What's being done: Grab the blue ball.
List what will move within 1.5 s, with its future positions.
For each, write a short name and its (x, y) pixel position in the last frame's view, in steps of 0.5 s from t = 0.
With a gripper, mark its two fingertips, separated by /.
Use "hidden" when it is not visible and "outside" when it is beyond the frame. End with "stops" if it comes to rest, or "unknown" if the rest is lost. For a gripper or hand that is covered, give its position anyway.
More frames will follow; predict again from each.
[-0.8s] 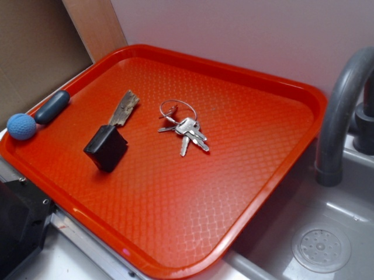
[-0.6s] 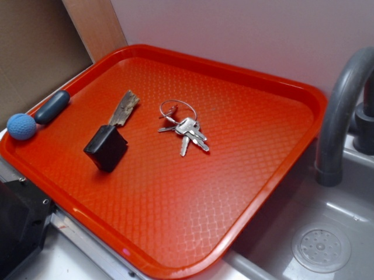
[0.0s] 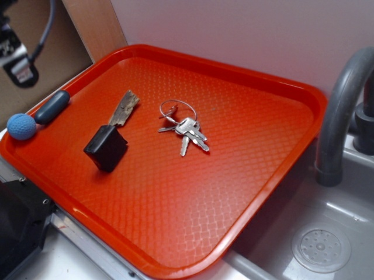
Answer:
robot's right gripper: (14, 51)/(31, 69) (10, 92)/(24, 116) (3, 110)/(23, 132) (8, 112)/(21, 125)

